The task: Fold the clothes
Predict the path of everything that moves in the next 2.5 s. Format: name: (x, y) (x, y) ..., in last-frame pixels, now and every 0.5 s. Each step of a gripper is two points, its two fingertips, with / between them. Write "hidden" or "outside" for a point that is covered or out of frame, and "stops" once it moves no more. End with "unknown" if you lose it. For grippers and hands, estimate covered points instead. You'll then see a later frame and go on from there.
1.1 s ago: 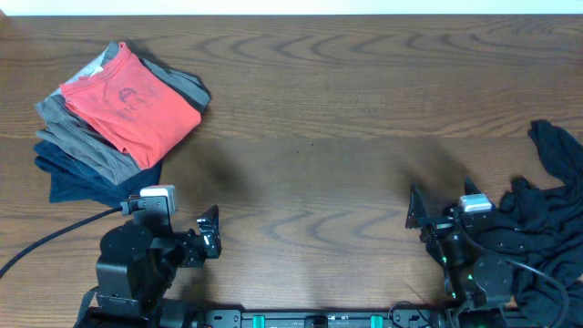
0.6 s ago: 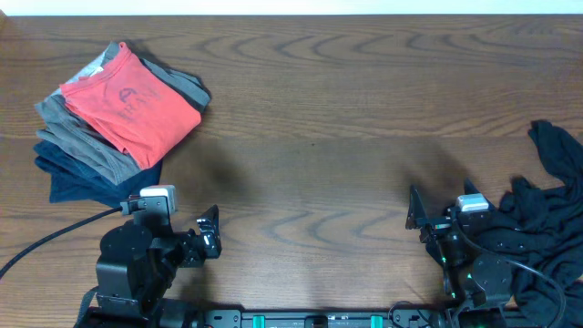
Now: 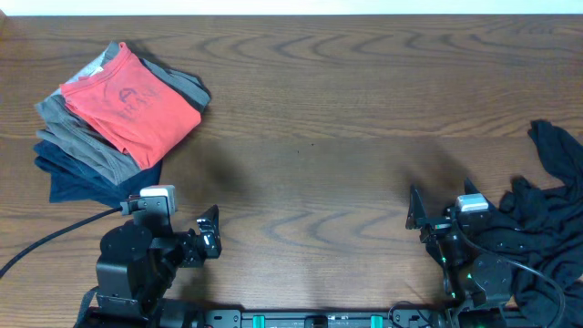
robot's left gripper: (167, 209)/(217, 208) (164, 221)/(213, 218) (164, 192)/(209, 187) (161, 186)/(208, 184) stops

